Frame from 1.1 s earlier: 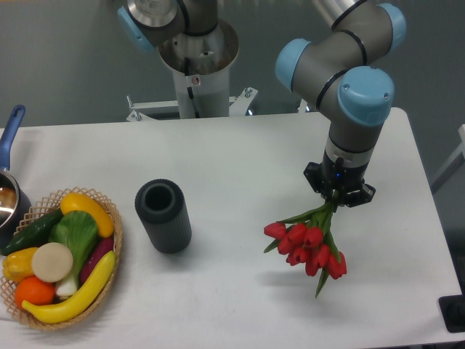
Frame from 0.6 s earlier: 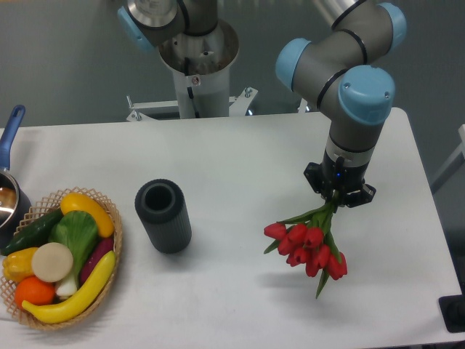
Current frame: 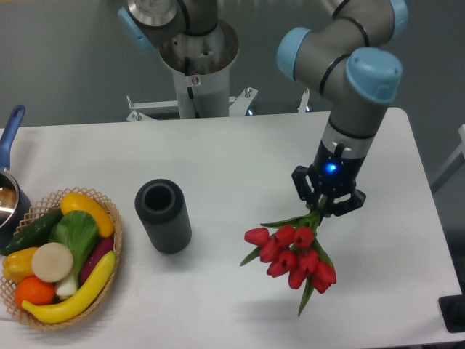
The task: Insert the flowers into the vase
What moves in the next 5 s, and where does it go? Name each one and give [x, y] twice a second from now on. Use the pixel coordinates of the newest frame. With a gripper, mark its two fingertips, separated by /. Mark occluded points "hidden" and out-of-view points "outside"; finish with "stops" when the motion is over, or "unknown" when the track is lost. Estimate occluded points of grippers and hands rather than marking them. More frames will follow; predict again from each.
red tulip bouquet: [294, 252] [266, 217] [238, 182] [203, 152] [155, 141] [136, 144] [137, 156] [145, 166] [152, 176] [159, 183] [158, 192]
gripper: [316, 219]/[316, 219] [277, 233]/[277, 233] [241, 199]/[241, 199] [200, 178]/[200, 178] [157, 166]/[157, 166] [142, 170]/[142, 169] [145, 183]/[144, 181] [150, 194]/[142, 184] [162, 201]/[142, 173] [177, 202]/[150, 168] [178, 204]/[152, 170]

